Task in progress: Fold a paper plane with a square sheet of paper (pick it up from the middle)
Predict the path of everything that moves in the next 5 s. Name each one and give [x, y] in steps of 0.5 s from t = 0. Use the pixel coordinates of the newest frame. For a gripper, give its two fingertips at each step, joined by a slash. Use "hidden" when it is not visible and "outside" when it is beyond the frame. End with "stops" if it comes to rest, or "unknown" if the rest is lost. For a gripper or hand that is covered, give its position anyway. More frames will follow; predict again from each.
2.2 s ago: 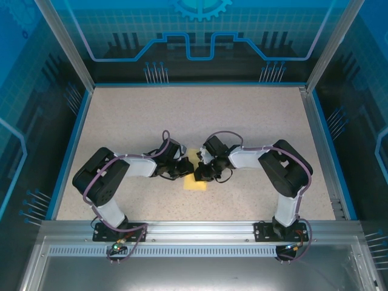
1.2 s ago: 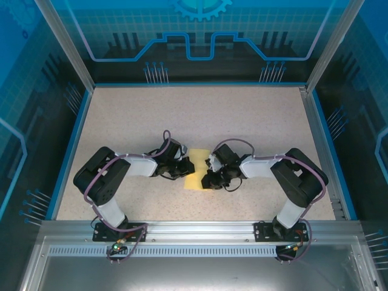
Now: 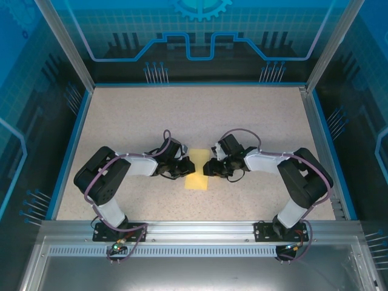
yellow folded paper: [197, 169] [197, 169] [197, 169] [197, 169] [199, 166] [231, 155] [215, 167] [207, 167] stops
robot's left gripper: [194, 171]/[194, 171] [194, 171]/[194, 171] [193, 171]/[194, 171] [193, 170]/[195, 169] [184, 159]/[188, 157] [159, 160]/[167, 156] [142, 161]/[152, 156] [149, 162]/[160, 158] [193, 165]/[203, 163] [199, 164]/[206, 161] [199, 164]/[205, 163]
robot's right gripper: [204, 173]/[211, 175] [204, 174]/[210, 175] [202, 170]/[207, 172] [203, 172]/[206, 173] [206, 169]/[206, 169] [230, 152]/[230, 152] [207, 168]/[210, 167] [194, 165]/[207, 162] [221, 165]/[229, 166] [216, 168]/[224, 168] [215, 170]/[221, 171]

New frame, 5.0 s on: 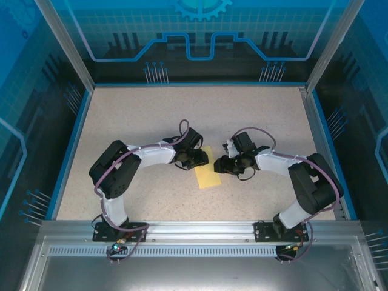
robot's left gripper: [199, 164]/[205, 163] [199, 162]/[206, 160] [191, 160]/[199, 158] [194, 162]/[201, 161] [193, 161]/[200, 159] [198, 159]/[202, 158] stops

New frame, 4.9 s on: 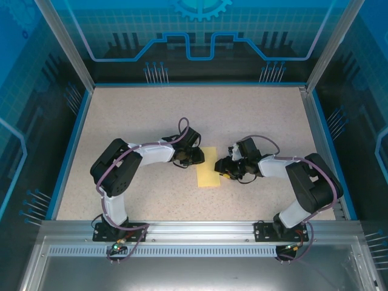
robot's left gripper: [197, 161]/[201, 160] [197, 161]/[201, 160] [197, 161]/[201, 160] [197, 161]/[201, 160] [197, 161]/[201, 160] [197, 161]/[201, 160] [195, 163]/[201, 163] [206, 181]/[217, 188] [205, 179]/[216, 189] [206, 177]/[213, 184] [210, 178]/[211, 179]
robot's right gripper: [214, 170]/[220, 173] [214, 171]/[220, 174] [215, 174]/[221, 178] [215, 176]/[220, 179] [214, 173]/[218, 177] [211, 169]/[215, 173] [210, 164]/[213, 165] stops

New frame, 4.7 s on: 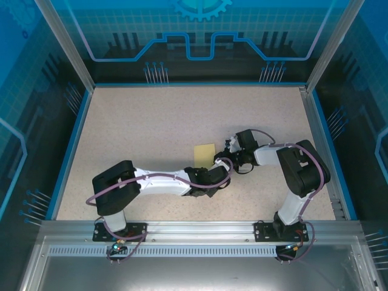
robot's left gripper: [207, 176]/[214, 182] [209, 177]/[209, 177] [204, 174]/[204, 174] [203, 173]/[203, 173] [199, 169]/[200, 169] [197, 169]/[197, 169] [197, 169]/[197, 169] [197, 169]/[197, 169] stops
robot's right gripper: [212, 163]/[215, 165] [212, 164]/[215, 166] [214, 159]/[218, 162] [209, 151]/[211, 152] [208, 155]/[210, 156] stops

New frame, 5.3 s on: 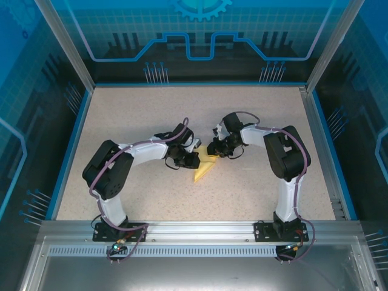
robot's right gripper: [207, 155]/[210, 156] [207, 155]/[210, 156] [207, 155]/[210, 156] [207, 155]/[210, 156] [207, 155]/[210, 156] [209, 149]/[212, 149] [204, 165]/[206, 166] [204, 168]/[206, 169] [205, 169]/[207, 170] [207, 163]/[209, 164] [208, 165]/[210, 165]

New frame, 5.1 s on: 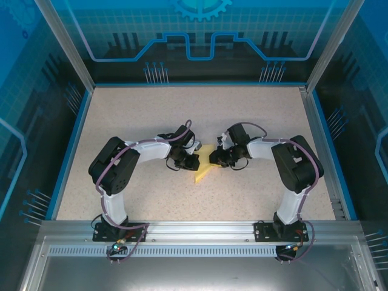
robot's right gripper: [209, 163]/[211, 164] [211, 161]/[213, 162] [209, 163]/[211, 163] [204, 169]/[206, 169] [204, 171]/[206, 172] [201, 174]/[203, 175] [201, 173]/[202, 174] [198, 178]/[200, 179] [196, 178]/[197, 178] [195, 180]/[196, 181] [193, 183]/[195, 183]

